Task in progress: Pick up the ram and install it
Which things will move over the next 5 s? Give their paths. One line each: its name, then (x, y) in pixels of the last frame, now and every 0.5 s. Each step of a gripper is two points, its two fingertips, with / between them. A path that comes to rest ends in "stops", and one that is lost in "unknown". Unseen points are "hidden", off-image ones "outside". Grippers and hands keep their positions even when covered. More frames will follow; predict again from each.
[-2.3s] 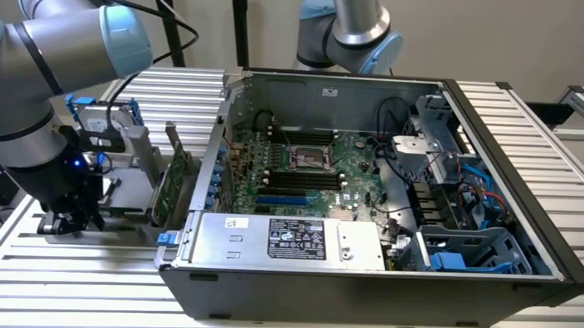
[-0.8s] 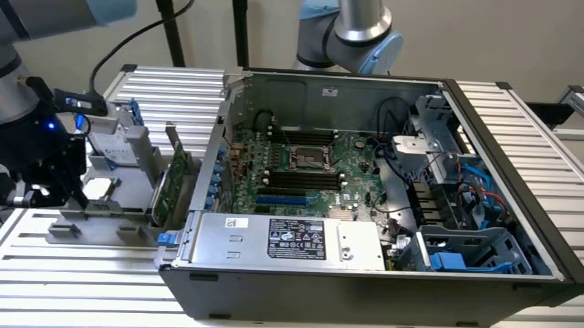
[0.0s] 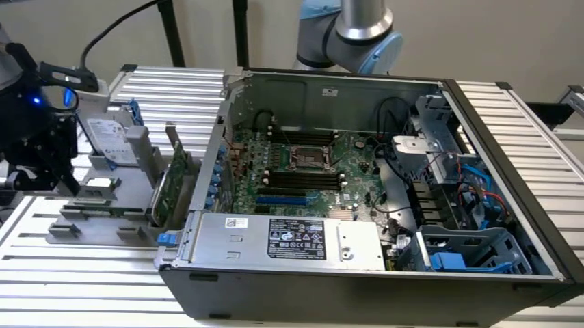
green RAM stick: (69, 192) (68, 182) (67, 171) (72, 161) (84, 151) (99, 144) (117, 143) (135, 143) (153, 143) (171, 142) (189, 142)
gripper: (72, 191)/(72, 191) (70, 181)/(70, 181) (72, 171)/(72, 171) (77, 160)/(77, 160) (89, 151)/(89, 151) (106, 144)/(106, 144) (123, 142)/(123, 142) (141, 141)/(141, 141) (160, 141)/(160, 141) (178, 142)/(178, 142) (197, 142)/(197, 142)

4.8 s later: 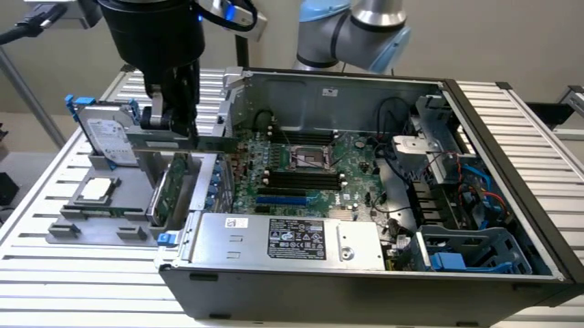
green RAM stick: (182, 142) (201, 143) (220, 143) (239, 144) (255, 144) (272, 144) (288, 144) (298, 142) (304, 137) (307, 133) (309, 130)
gripper: (190, 142)/(190, 142) (208, 142)/(208, 142) (226, 143)/(226, 143) (244, 143)/(244, 143) (262, 143)/(262, 143) (279, 144)/(279, 144) (295, 145)/(295, 145) (304, 141)/(304, 141) (309, 137)/(309, 137) (312, 133)/(312, 133) (313, 129)/(313, 129)

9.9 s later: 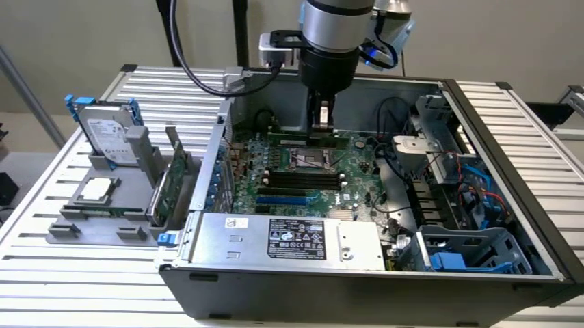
green RAM stick: (308, 141) (308, 147) (308, 152) (307, 157) (307, 162) (307, 166) (307, 169) stops
gripper: (312, 141)/(312, 141) (311, 146)/(311, 146) (311, 153)/(311, 153) (311, 157)/(311, 157) (310, 161)/(310, 161) (310, 164)/(310, 164) (309, 168)/(309, 168) stops

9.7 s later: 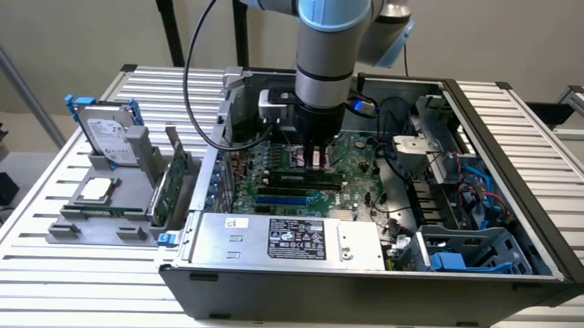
gripper: (309, 177)/(309, 177) (309, 177)/(309, 177) (308, 177)/(308, 177) (308, 177)/(308, 177) (308, 179)/(308, 179) (308, 179)/(308, 179) (308, 178)/(308, 178) (308, 179)/(308, 179) (307, 179)/(307, 179) (307, 159)/(309, 192) (308, 156)/(310, 189)

